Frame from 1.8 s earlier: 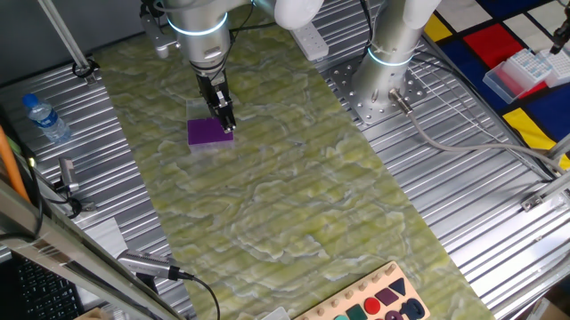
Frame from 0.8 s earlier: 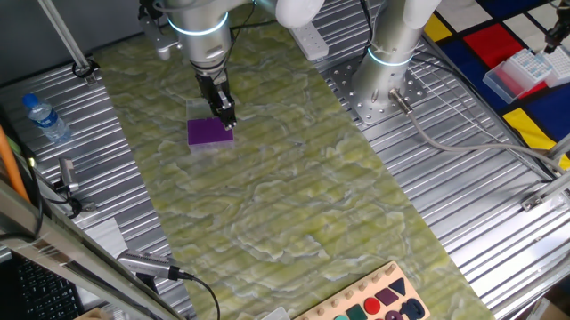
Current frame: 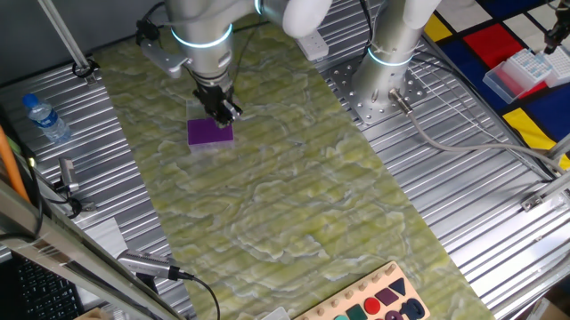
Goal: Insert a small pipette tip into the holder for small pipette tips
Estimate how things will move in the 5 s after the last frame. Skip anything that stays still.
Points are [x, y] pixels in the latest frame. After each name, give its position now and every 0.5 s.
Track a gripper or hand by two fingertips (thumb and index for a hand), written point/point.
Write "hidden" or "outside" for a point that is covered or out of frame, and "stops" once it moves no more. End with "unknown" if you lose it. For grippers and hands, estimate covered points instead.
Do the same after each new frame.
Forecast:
gripper: [222, 125]/[221, 124] [225, 143]/[225, 143] [227, 163]/[227, 163] [227, 177]/[227, 177] [225, 188]/[225, 188] [228, 197]/[228, 197] [228, 196]/[228, 196] [228, 197]/[228, 197] [232, 199]/[225, 195] [232, 199]/[225, 196] [232, 203]/[226, 200]

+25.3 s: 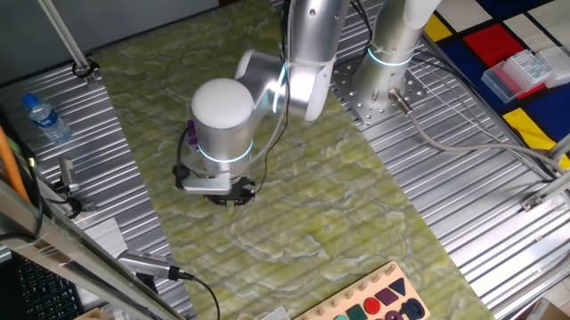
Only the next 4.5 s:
clear box of blue pipette tips: [517, 75] [517, 75] [517, 75] [517, 75] [517, 75] [520, 72] [538, 56] [558, 48] hidden hidden
human hand: outside outside outside outside [559, 22]/[538, 23] [547, 47]/[523, 49] [563, 47]/[543, 40] [558, 35]/[542, 29] [568, 37]/[563, 31] outside

